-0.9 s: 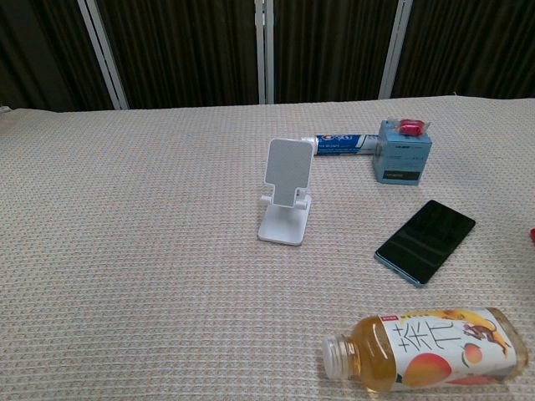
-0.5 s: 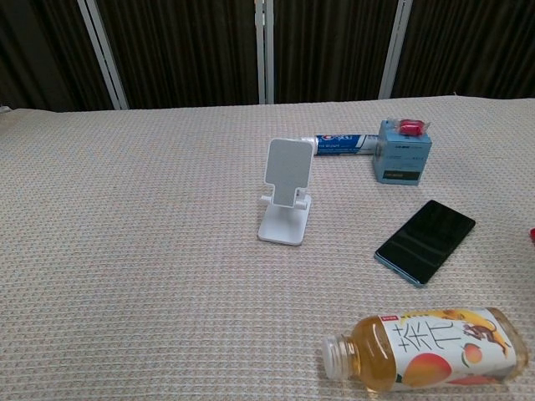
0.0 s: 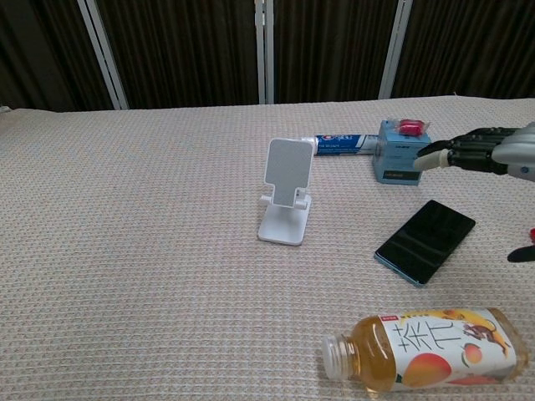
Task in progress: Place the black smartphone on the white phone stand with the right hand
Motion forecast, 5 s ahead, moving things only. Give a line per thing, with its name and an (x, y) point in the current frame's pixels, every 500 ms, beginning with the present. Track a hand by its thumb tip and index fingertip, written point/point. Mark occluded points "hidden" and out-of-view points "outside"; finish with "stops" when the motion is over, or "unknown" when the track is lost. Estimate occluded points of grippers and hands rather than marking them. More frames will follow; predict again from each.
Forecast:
black smartphone: (425, 242) (425, 242) (425, 240) (424, 231) (422, 160) (365, 90) (313, 112) (285, 130) (292, 142) (291, 145) (290, 145)
silver five-fingered robot hand: (510, 257)/(416, 165) (473, 261)/(378, 217) (458, 263)/(374, 231) (446, 253)/(379, 221) (444, 180)/(375, 159) (389, 117)/(311, 118) (337, 138)/(263, 148) (310, 155)/(240, 172) (316, 165)/(247, 183) (320, 165)/(232, 175) (378, 123)/(272, 93)

